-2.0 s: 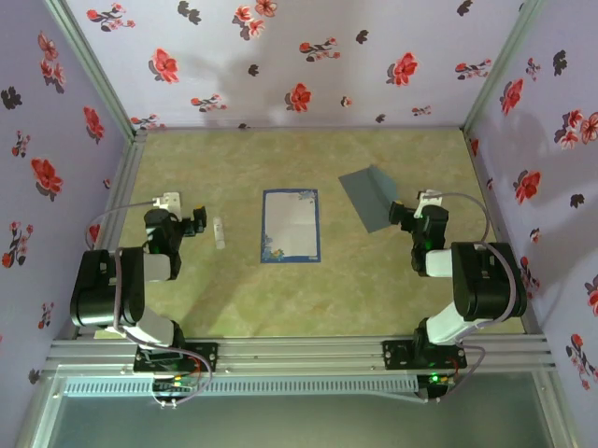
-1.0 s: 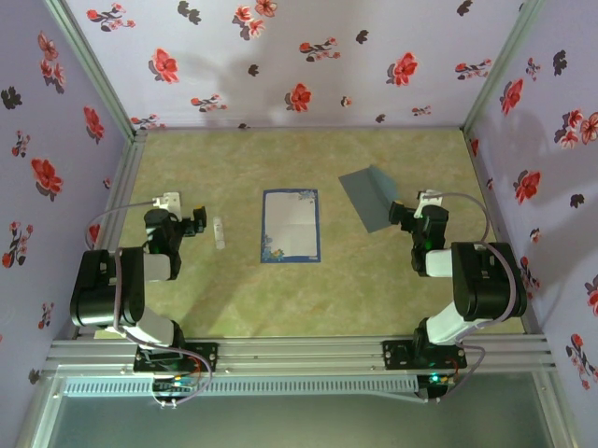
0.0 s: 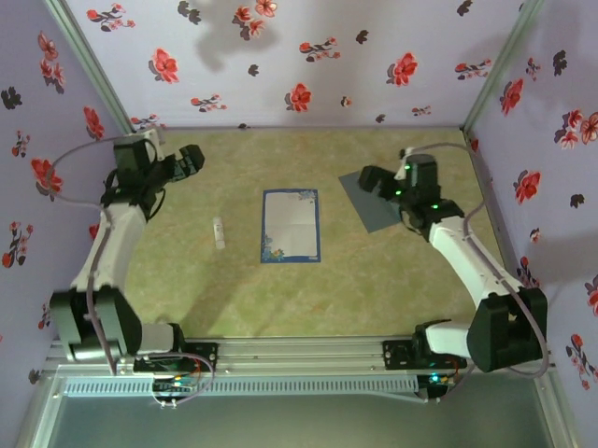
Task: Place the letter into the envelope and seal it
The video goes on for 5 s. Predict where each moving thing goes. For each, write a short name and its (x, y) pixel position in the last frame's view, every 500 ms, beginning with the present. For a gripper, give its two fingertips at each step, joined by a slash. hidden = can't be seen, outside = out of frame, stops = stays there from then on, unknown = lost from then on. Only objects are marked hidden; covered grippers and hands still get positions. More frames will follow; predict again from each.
robot's left gripper: (169, 163)/(198, 152) (241, 171)/(266, 163) (248, 179)/(271, 168) (250, 184)/(272, 172) (252, 193)/(274, 181) (257, 200)/(280, 191) (263, 201)/(285, 192) (260, 201)/(284, 193) (254, 197)/(279, 190) (252, 201)/(278, 194) (252, 203)/(278, 197)
robot's right gripper: (367, 174)/(395, 184) (304, 213)/(330, 220) (291, 234)/(316, 242) (289, 239)/(313, 248) (288, 239)/(313, 248) (288, 241)/(314, 247) stops

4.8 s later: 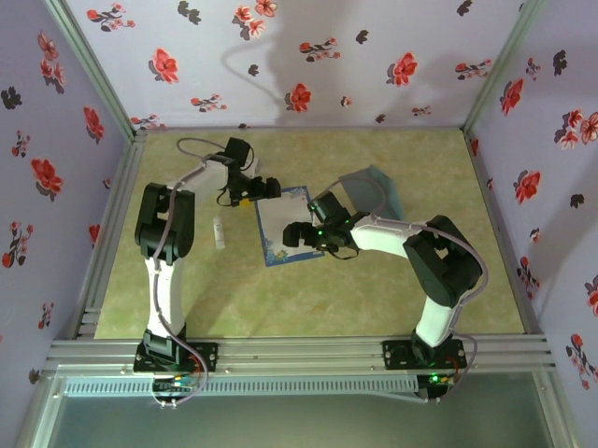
robot's left gripper: (251, 203)/(277, 197) (253, 203)/(279, 196) (257, 202)/(282, 195) (271, 202)/(293, 195) (272, 198)/(293, 190) (272, 202)/(290, 193) (270, 204)/(288, 196) (265, 207)/(283, 200) (262, 210)/(280, 206) stops
robot's right gripper: (288, 240)/(315, 244) (287, 239)/(314, 242) (286, 239)/(314, 242) (286, 239)/(313, 242) (285, 238)/(312, 241) (285, 238)/(312, 241) (285, 237)/(312, 241) (284, 237)/(311, 240) (284, 237)/(311, 240) (287, 236)/(314, 239) (290, 223)/(318, 230)

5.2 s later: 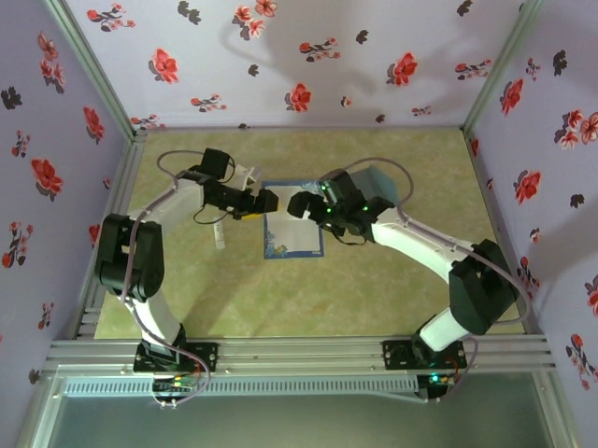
blue-bordered letter paper: (292, 219) (292, 218) (292, 218) (290, 218) (288, 218) (290, 217) (294, 219) (297, 210) (302, 214) (304, 218) (306, 222)
robot's left gripper: (261, 214)/(280, 209) (246, 205)/(269, 199) (249, 194)/(272, 187) (262, 194)/(282, 185) (267, 194)/(283, 187) (267, 193)/(275, 190) (268, 198)/(268, 198) (274, 189)/(275, 190) (283, 200)/(284, 201) (292, 207)/(293, 208) (292, 207)/(294, 209)
robot's right gripper: (295, 208)/(322, 221) (302, 204)/(327, 222) (295, 224)/(318, 239) (289, 227)/(312, 240) (289, 227)/(312, 239) (290, 227)/(313, 237) (298, 206)/(324, 219) (304, 153)/(330, 172) (300, 167)/(326, 185) (299, 182)/(320, 194) (308, 195)/(313, 198)

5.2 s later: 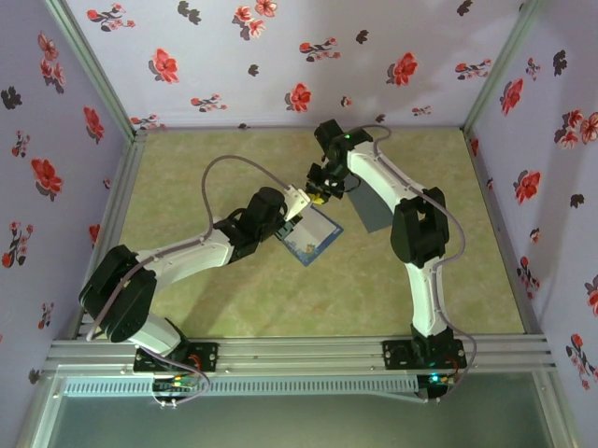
blue-bordered letter paper: (306, 224) (309, 219) (311, 214) (307, 204) (291, 188) (286, 171) (283, 163) stops
robot's left gripper: (288, 202)/(297, 211) (268, 188)/(295, 211) (239, 180)/(269, 182) (249, 181)/(271, 176) (250, 183)/(268, 174) (258, 179)/(273, 169) (268, 172)/(278, 161) (273, 169)/(279, 160) (274, 166)/(278, 162) (276, 164)/(277, 163) (276, 162)/(277, 161)
robot's right gripper: (310, 199)/(313, 201) (312, 203)/(312, 203) (311, 199)/(312, 199) (307, 189)/(307, 189) (302, 177)/(302, 177) (298, 161)/(298, 161) (296, 152)/(296, 152) (296, 157)/(296, 157) (297, 163)/(297, 163) (299, 164)/(299, 164) (301, 159)/(310, 170)

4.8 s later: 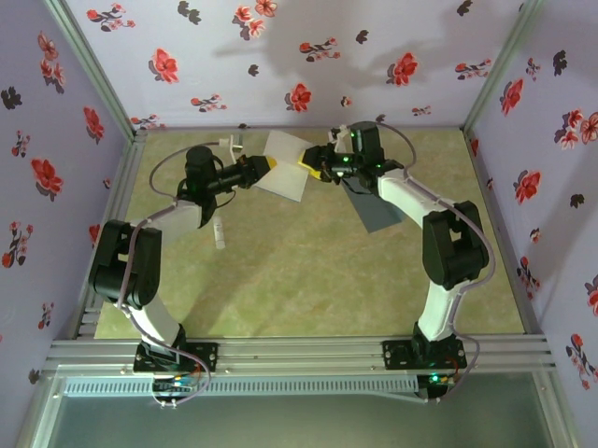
blue-bordered letter paper: (284, 166) (282, 169) (282, 164) (283, 162) (284, 162) (284, 165) (285, 170) (285, 172) (286, 167) (284, 156) (283, 149)
robot's left gripper: (276, 163)/(277, 162) (276, 160)/(276, 159) (276, 156)/(277, 156) (276, 155)/(277, 154) (276, 155)/(278, 153) (269, 153)/(271, 150) (269, 154)/(272, 151) (270, 155)/(272, 153) (271, 152)/(271, 152) (266, 146)/(267, 146) (265, 140)/(265, 139)
robot's right gripper: (300, 161)/(304, 167) (304, 166)/(313, 179) (299, 160)/(303, 172) (294, 161)/(296, 169) (295, 165)/(295, 165) (297, 168)/(297, 168) (299, 172)/(299, 172) (299, 173)/(300, 175) (299, 170)/(303, 176) (304, 157)/(309, 169) (303, 157)/(307, 169)

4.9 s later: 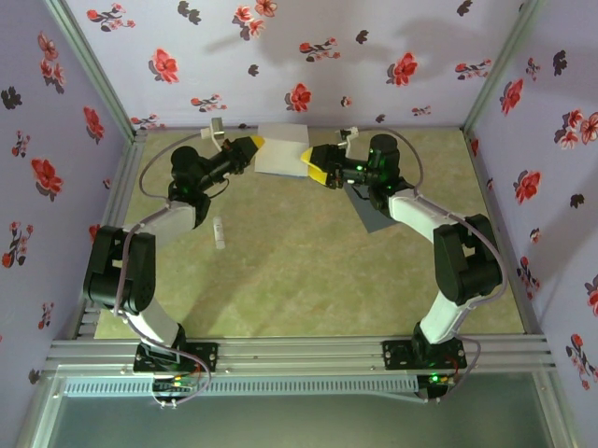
blue-bordered letter paper: (282, 149) (287, 147) (286, 141) (288, 142) (288, 142) (288, 142) (293, 148) (301, 157) (307, 167) (307, 173) (306, 176)
robot's left gripper: (263, 140)/(263, 140) (268, 139)/(268, 139) (266, 136)/(266, 136) (269, 137)/(269, 137) (271, 138)/(271, 138) (270, 139)/(270, 139) (271, 147)/(275, 137) (251, 155)/(271, 144) (254, 166)/(278, 169) (275, 171)/(295, 173) (291, 175)/(304, 176)
robot's right gripper: (303, 158)/(307, 170) (300, 154)/(302, 167) (284, 168)/(289, 183) (286, 154)/(290, 169) (288, 146)/(289, 159) (293, 148)/(293, 154) (293, 153)/(293, 153) (301, 157)/(301, 157) (309, 171)/(309, 172) (306, 179)/(306, 179) (305, 177)/(305, 177)

